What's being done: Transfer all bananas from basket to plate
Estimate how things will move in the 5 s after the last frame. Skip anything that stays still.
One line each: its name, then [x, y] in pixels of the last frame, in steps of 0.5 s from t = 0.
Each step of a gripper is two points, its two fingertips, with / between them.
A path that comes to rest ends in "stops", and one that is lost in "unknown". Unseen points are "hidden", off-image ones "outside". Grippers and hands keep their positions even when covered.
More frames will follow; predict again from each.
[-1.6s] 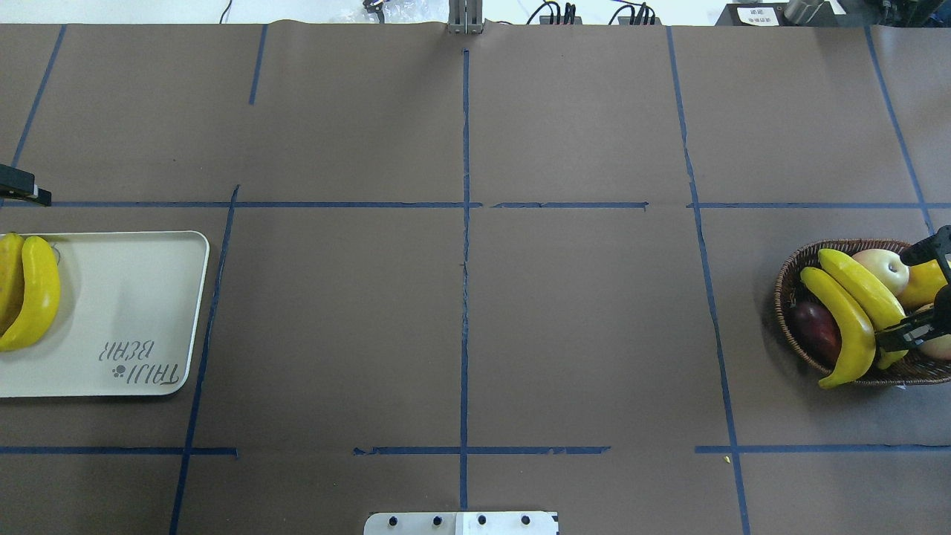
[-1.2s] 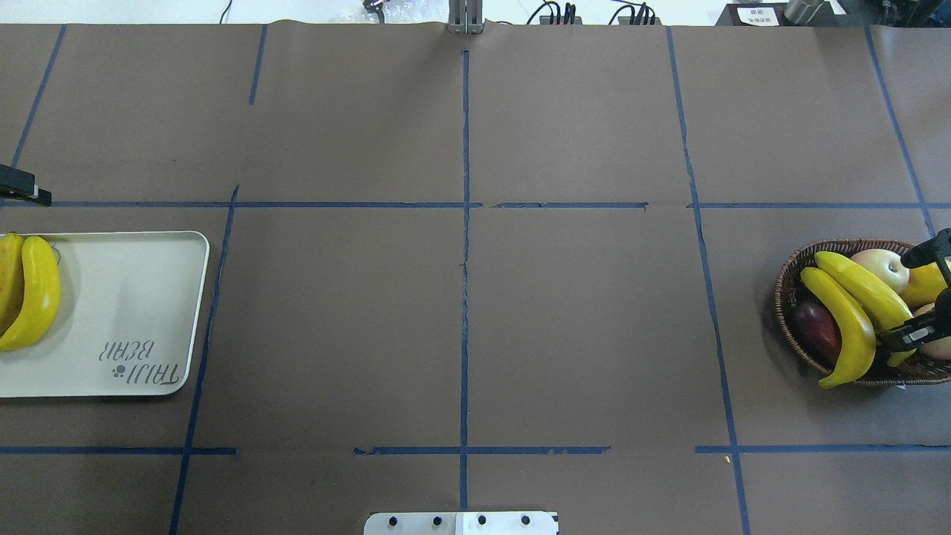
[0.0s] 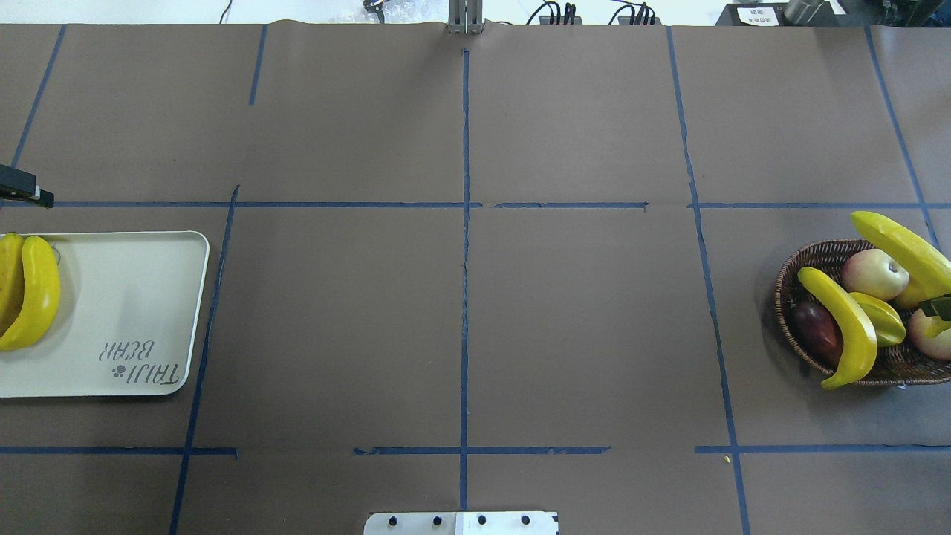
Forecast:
yellow banana: [917, 263] [870, 212] [784, 166] [629, 156] [544, 173] [512, 176] [492, 179] [487, 181] stops
robot's left gripper: outside/[49, 202] [18, 200]/[67, 190] [73, 154]/[120, 137] [216, 146]/[263, 122] [314, 144]/[362, 106] [397, 153]/[443, 102] [437, 167]/[484, 113] [460, 177]/[506, 123] [474, 174]/[505, 139] [480, 169]/[499, 148] [479, 169]/[498, 147]
robot's right gripper: [924, 304]/[944, 295] [866, 250]/[884, 244] [735, 185]/[753, 188] [605, 202]/[625, 205] [522, 218]/[543, 221] [481, 222]/[503, 226] [472, 224]/[495, 228] [467, 225]/[489, 230] [462, 226]/[484, 231] [461, 224]/[485, 229] [451, 216]/[508, 229]

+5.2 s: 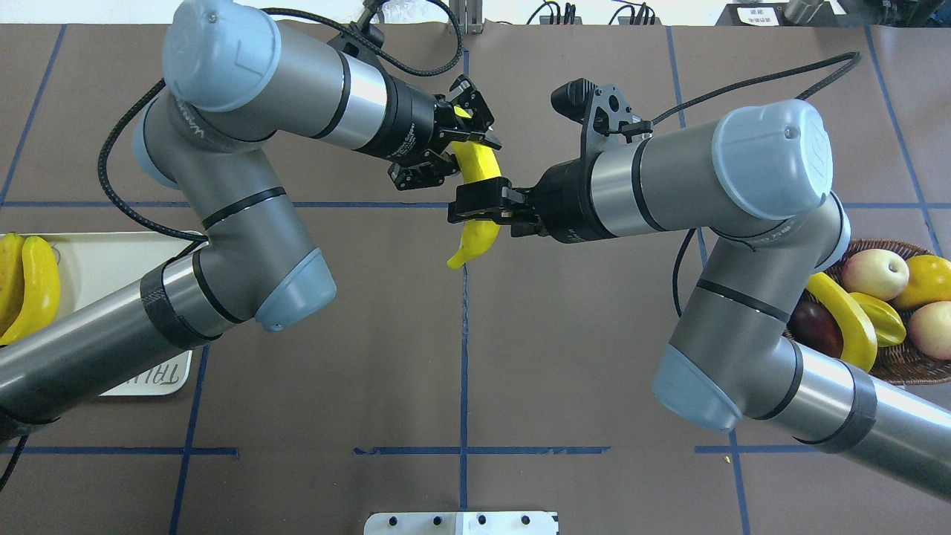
yellow banana: [478, 183] [400, 178] [261, 168] [156, 223] [86, 272] [71, 283] stops
robot's left gripper: [476, 168]/[495, 147] [413, 165]/[430, 145] [269, 156]/[286, 139] [156, 207]/[174, 192] [86, 256]/[107, 243] [65, 263]/[86, 252] [53, 261]/[94, 242] [43, 236]/[94, 209] [86, 216]/[136, 191] [105, 204]/[155, 180] [108, 203]/[158, 179]
robot's right gripper: [451, 214]/[509, 228] [460, 205]/[518, 220] [502, 194]/[561, 209] [543, 182]/[604, 194] [551, 178]/[612, 190] [551, 178]/[611, 190] [554, 175]/[614, 188] [583, 180]/[645, 189] [688, 240]/[751, 236] [785, 298]/[845, 290] [819, 316]/[871, 316]

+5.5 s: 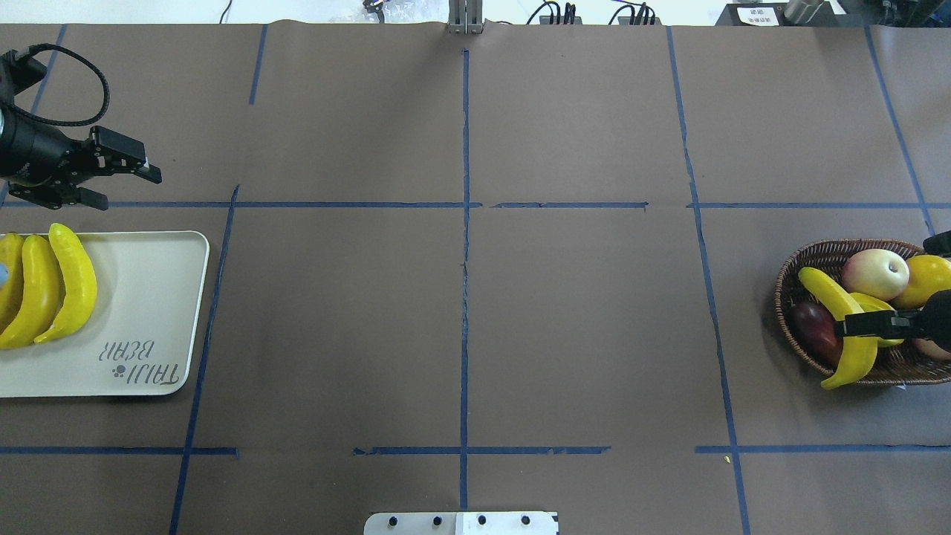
yellow banana: [847, 324] [847, 324] [844, 324] [852, 315] [826, 284] [725, 212] [641, 193] [505, 199] [469, 217] [462, 222] [461, 223]
robot's left gripper: [108, 203]/[159, 179] [109, 202]/[159, 178] [110, 202]/[160, 178] [111, 202]/[160, 178] [119, 197]/[169, 173] [178, 179]/[226, 154] [277, 190]/[327, 165] [344, 184]/[396, 147] [403, 186]/[453, 141] [424, 197]/[474, 154] [438, 209]/[483, 172]
robot's right gripper: [835, 328]/[887, 330] [828, 329]/[879, 331] [827, 335]/[858, 336] [833, 334]/[855, 334] [818, 296]/[838, 297] [708, 224]/[726, 228] [572, 201]/[591, 208] [486, 212]/[507, 219] [452, 230]/[473, 238] [445, 236]/[467, 243] [444, 235]/[465, 243]

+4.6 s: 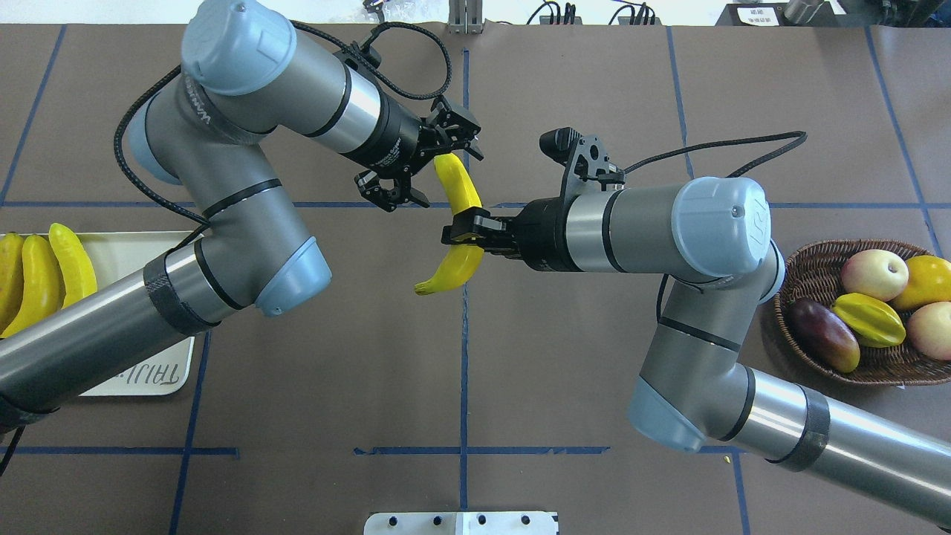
yellow banana: [461, 223] [461, 223] [461, 223] [436, 217] [411, 212] [379, 203] [254, 216] [152, 266] [125, 282] [113, 287] [116, 287]
robot's left gripper: [427, 200]/[477, 157] [442, 212]/[484, 177] [451, 213]/[483, 186] [461, 206]/[478, 192] [454, 203]/[471, 189] [373, 177]/[387, 163] [248, 174]/[262, 160] [143, 245]/[159, 233] [115, 264]/[131, 253] [95, 259]/[120, 244] [41, 235]/[95, 206]
robot's right gripper: [445, 236]/[466, 243] [443, 235]/[465, 243] [443, 234]/[465, 242] [445, 234]/[468, 242] [437, 216]/[488, 235] [473, 190]/[526, 212] [542, 181]/[598, 196] [609, 159]/[667, 168] [616, 156]/[674, 165] stops

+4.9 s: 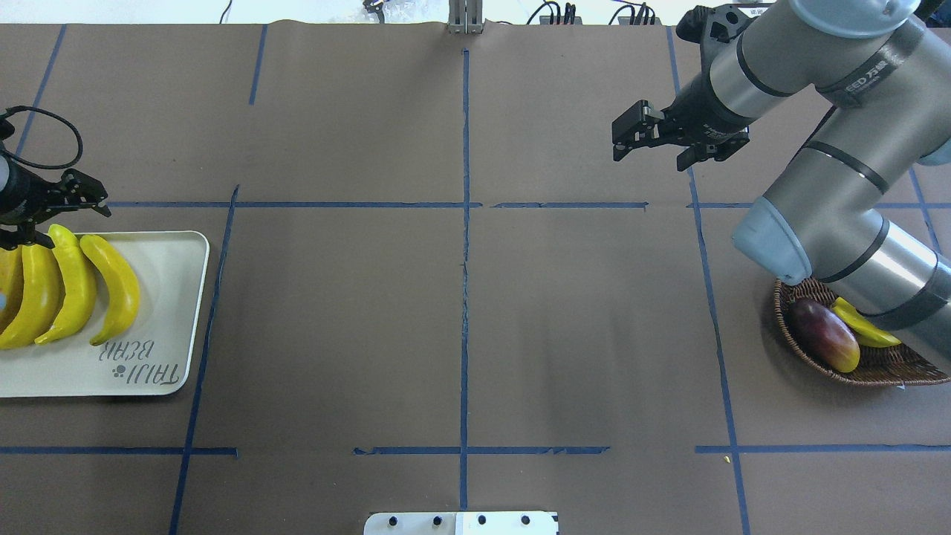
robot's left gripper: [52, 243]/[105, 214] outside/[38, 184] outside outside outside outside outside outside stops
robot's right gripper: [617, 156]/[675, 165] [683, 144]/[740, 151] [839, 155]/[896, 145] outside outside outside outside stops

